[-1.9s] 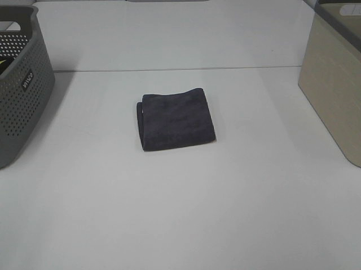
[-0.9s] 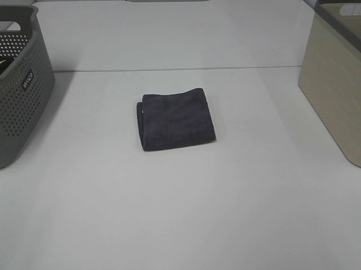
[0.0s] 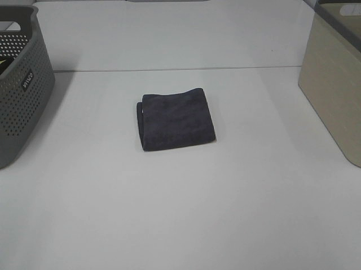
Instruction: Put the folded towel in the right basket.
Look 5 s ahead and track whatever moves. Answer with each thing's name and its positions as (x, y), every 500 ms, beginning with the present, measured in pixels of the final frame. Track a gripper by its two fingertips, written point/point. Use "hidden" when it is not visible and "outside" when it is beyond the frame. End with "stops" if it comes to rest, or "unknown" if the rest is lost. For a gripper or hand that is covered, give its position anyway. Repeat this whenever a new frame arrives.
black robot gripper: outside outside outside outside outside outside outside outside (235, 47)/(266, 51) (213, 94)/(239, 102) (206, 99)/(223, 107)

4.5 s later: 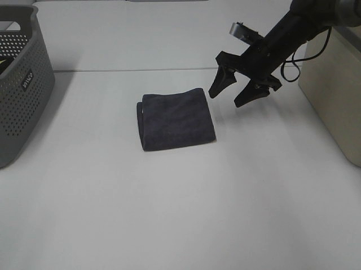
dark folded towel: (176, 120) (176, 119) (177, 118) (199, 98) (266, 41) (339, 16) hidden hidden hidden hidden hidden
black robot gripper: (212, 97)/(237, 106) (206, 99)/(222, 107) (200, 102)/(206, 109) (196, 103)/(196, 110) outside outside outside outside outside outside outside

